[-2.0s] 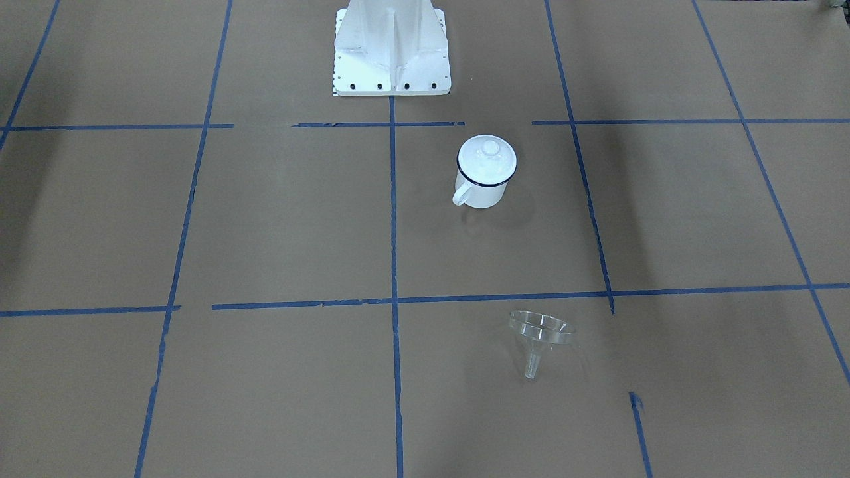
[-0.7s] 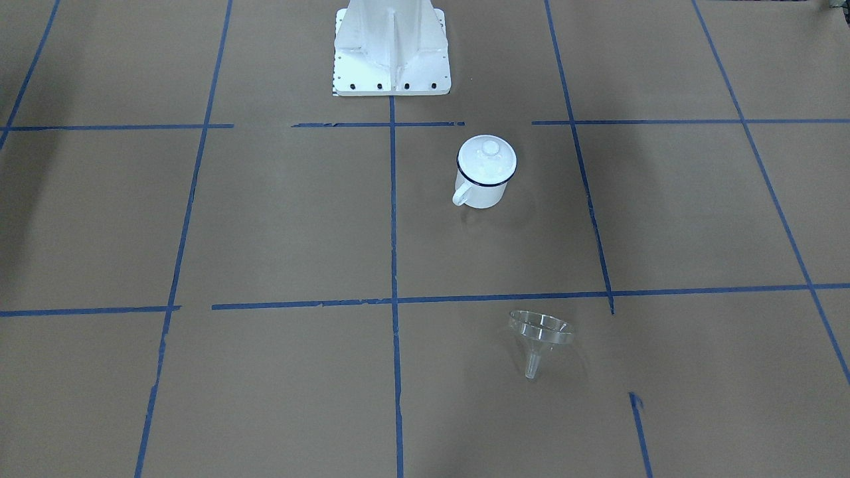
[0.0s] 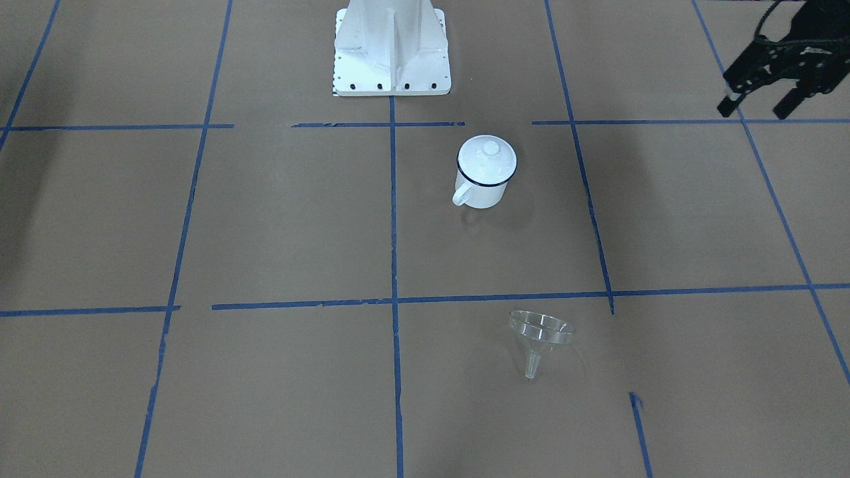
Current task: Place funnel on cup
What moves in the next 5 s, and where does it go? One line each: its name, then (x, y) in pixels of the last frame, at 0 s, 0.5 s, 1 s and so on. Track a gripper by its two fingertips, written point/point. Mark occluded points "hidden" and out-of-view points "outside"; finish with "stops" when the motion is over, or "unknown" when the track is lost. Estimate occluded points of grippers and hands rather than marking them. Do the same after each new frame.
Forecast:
white round lid: (486, 158) (486, 158) (486, 158) (486, 158) (486, 158) (486, 158) (486, 158) (490, 158) (520, 154) (545, 169) (565, 206)
robot's left gripper: (776, 117)/(724, 115) (646, 118)/(596, 117) (564, 136)/(514, 134) (533, 145)/(484, 145) (520, 144)/(476, 145) (509, 151)/(473, 151) (505, 154)/(475, 154) (501, 154)/(479, 154) (511, 144)/(493, 144) (576, 152)/(555, 151) (589, 211)/(570, 210)

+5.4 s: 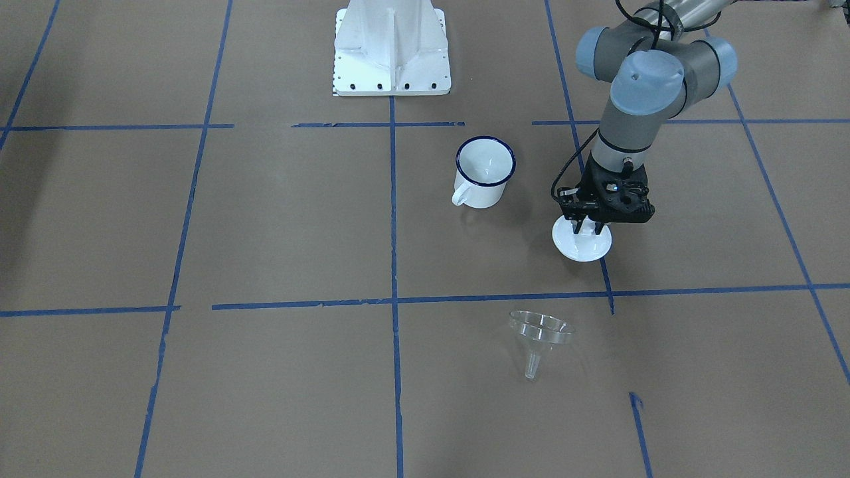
clear funnel: (539, 337) (539, 337) (539, 337) (539, 337) (539, 337) (539, 337) (539, 337) (541, 337) (543, 337) (564, 284) (572, 227)
robot's left gripper: (595, 232)/(577, 231) (588, 227)/(571, 226) (591, 223)/(560, 221) (591, 218)/(545, 218) (564, 244)/(530, 263) (548, 299)/(527, 325) (548, 318)/(527, 344) (543, 329)/(526, 349) (533, 341)/(531, 344) (541, 322)/(539, 324) (574, 216)/(570, 218)

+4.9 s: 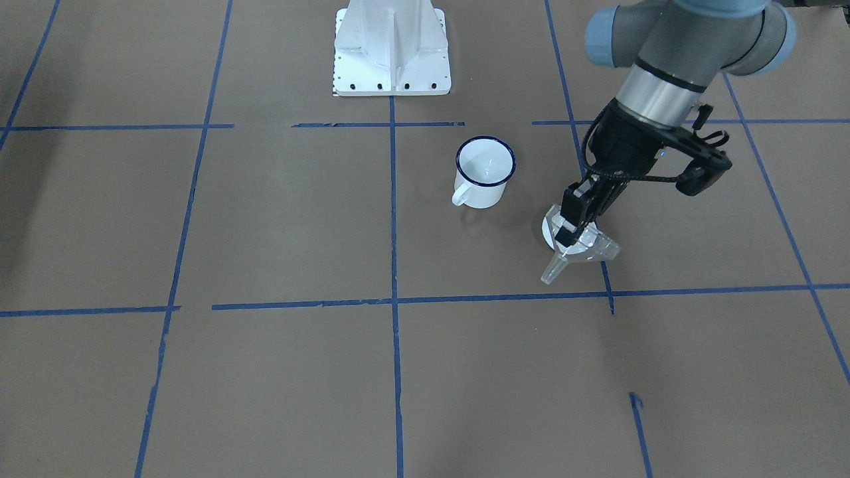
clear funnel: (579, 246) (553, 180) (529, 135) (514, 142) (498, 149) (489, 153) stops
robot's left gripper: (564, 246)/(561, 248) (552, 163)/(547, 164) (495, 133)/(490, 134) (480, 139)/(475, 141) (477, 145)/(470, 146) (483, 148)/(451, 155) (486, 148)/(436, 154) (613, 187)/(551, 184) (836, 216)/(768, 207) outside outside

